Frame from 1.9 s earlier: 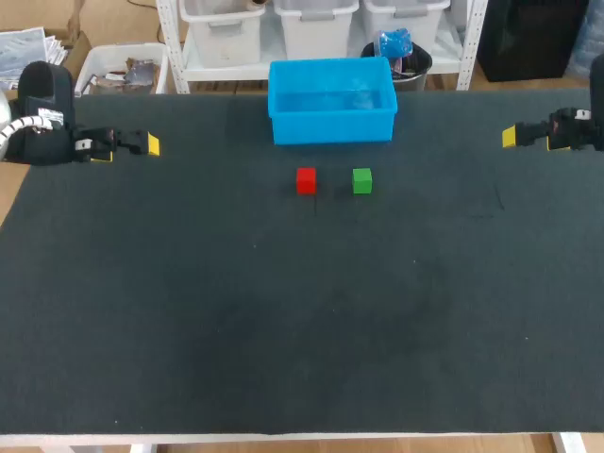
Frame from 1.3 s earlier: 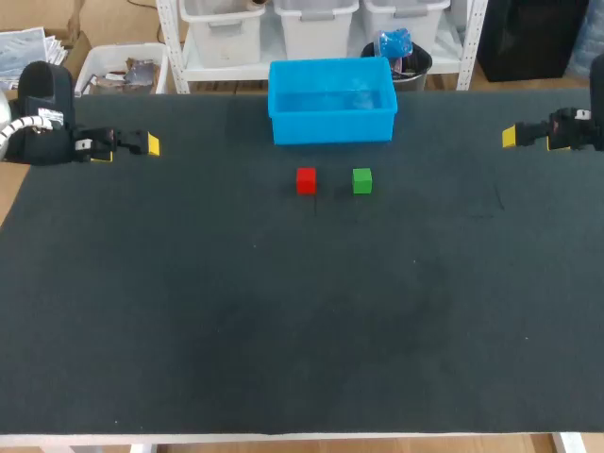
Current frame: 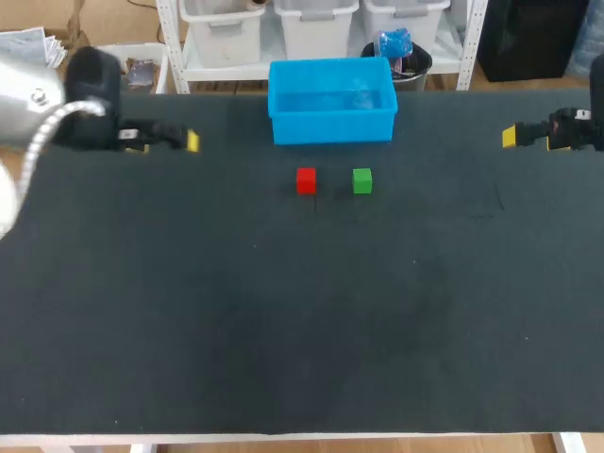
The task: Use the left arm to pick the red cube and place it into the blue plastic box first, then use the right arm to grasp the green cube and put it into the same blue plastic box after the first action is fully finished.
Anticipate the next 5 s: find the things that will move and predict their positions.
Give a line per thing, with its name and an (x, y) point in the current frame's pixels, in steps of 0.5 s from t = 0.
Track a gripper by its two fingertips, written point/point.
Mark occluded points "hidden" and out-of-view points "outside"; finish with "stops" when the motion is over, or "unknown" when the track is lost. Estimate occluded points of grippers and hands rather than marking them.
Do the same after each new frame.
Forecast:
red cube: (306, 181) (306, 181) (306, 181) (306, 181) (306, 181) (306, 181) (306, 181) (306, 181) (304, 182) (304, 172) (302, 142)
robot's left gripper: (142, 147)/(187, 146) (198, 141)/(251, 141) (205, 140)/(261, 140) (245, 156)/(301, 152) (264, 161)/(318, 161) (270, 174)/(322, 172) (280, 182)/(331, 182) (276, 179)/(326, 178) (288, 182)/(312, 182) (292, 175)/(309, 175) (291, 141)/(309, 141)

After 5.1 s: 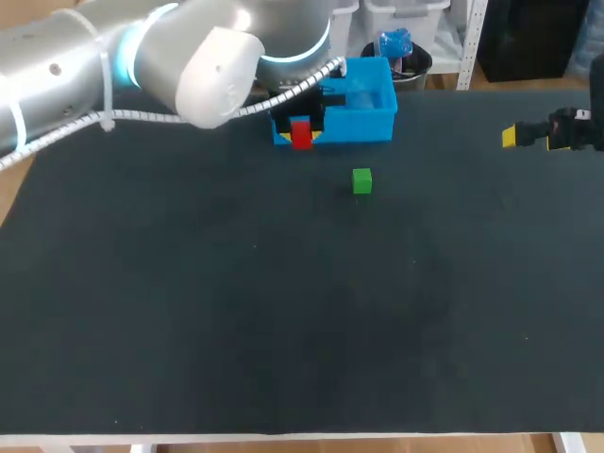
red cube: (301, 135) (294, 118) (283, 102) (279, 95) (279, 85) (286, 71) (291, 70) (296, 75) (302, 84) (305, 92) (304, 105)
robot's left gripper: (289, 136)/(308, 135) (282, 120)/(301, 119) (273, 100)/(291, 101) (266, 91)/(285, 93) (267, 81)/(285, 84) (276, 65)/(292, 68) (280, 64)/(295, 67) (288, 72)/(303, 75) (295, 84)/(310, 87) (298, 85)/(314, 88) (290, 74)/(332, 84)

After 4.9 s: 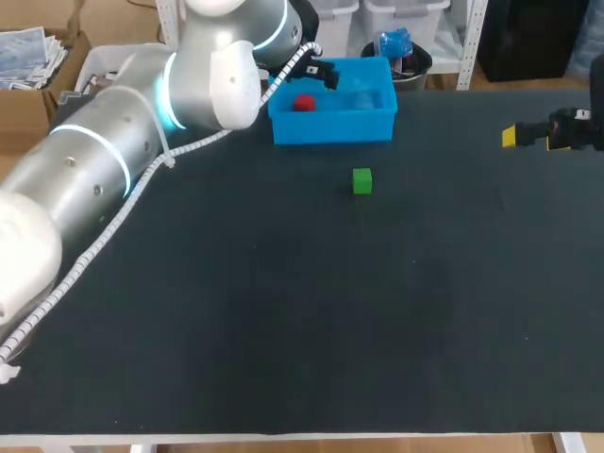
robot's left gripper: (290, 78)/(329, 87) (288, 67)/(332, 77) (271, 69)/(318, 78) (244, 101)/(292, 112) (192, 142)/(239, 159) (163, 168)/(208, 187) stops
robot's right gripper: (506, 144)/(548, 147) (506, 144)/(548, 147) (506, 144)/(548, 147) (506, 144)/(548, 147) (506, 144)/(548, 147) (506, 144)/(548, 147) (501, 134)/(544, 135) (428, 122)/(478, 127) (393, 132)/(450, 134) (394, 144)/(453, 143) (357, 153)/(414, 150)

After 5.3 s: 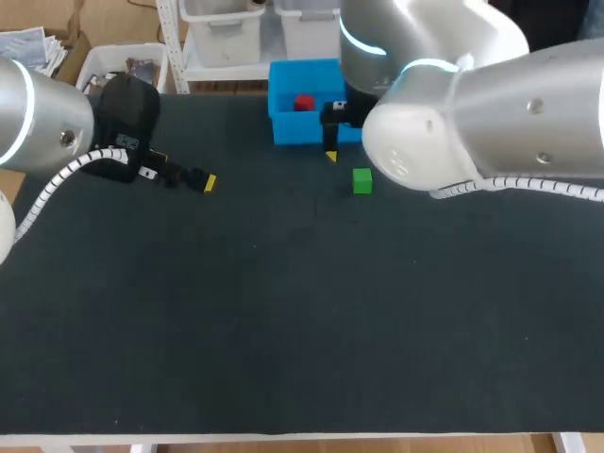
green cube: (362, 181) (362, 181) (362, 181) (362, 181) (362, 181) (365, 158) (368, 129) (372, 106) (375, 103) (376, 92) (369, 82)
robot's right gripper: (338, 159)/(393, 157) (340, 165)/(393, 162) (340, 180)/(390, 178) (338, 184)/(387, 181) (346, 189)/(378, 186) (356, 179)/(373, 179) (357, 134)/(376, 134) (361, 109)/(380, 110) (365, 107)/(383, 108) (368, 96)/(387, 98) (359, 81)/(376, 83)

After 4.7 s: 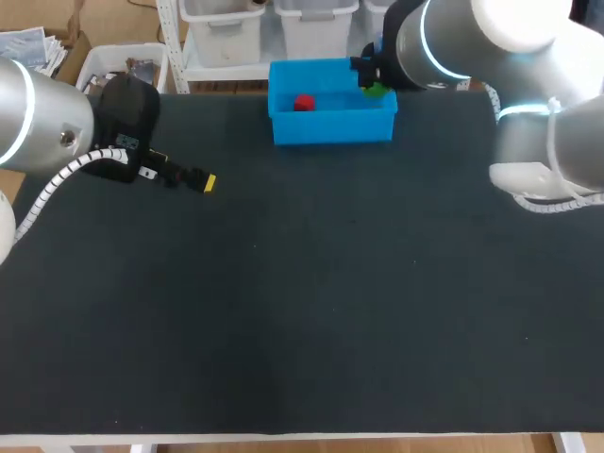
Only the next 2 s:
green cube: (376, 86) (364, 79) (358, 80) (356, 85) (354, 102)
robot's right gripper: (366, 87)/(384, 90) (357, 80)/(373, 82) (349, 81)/(365, 84) (348, 87)/(363, 89) (342, 87)/(368, 90)

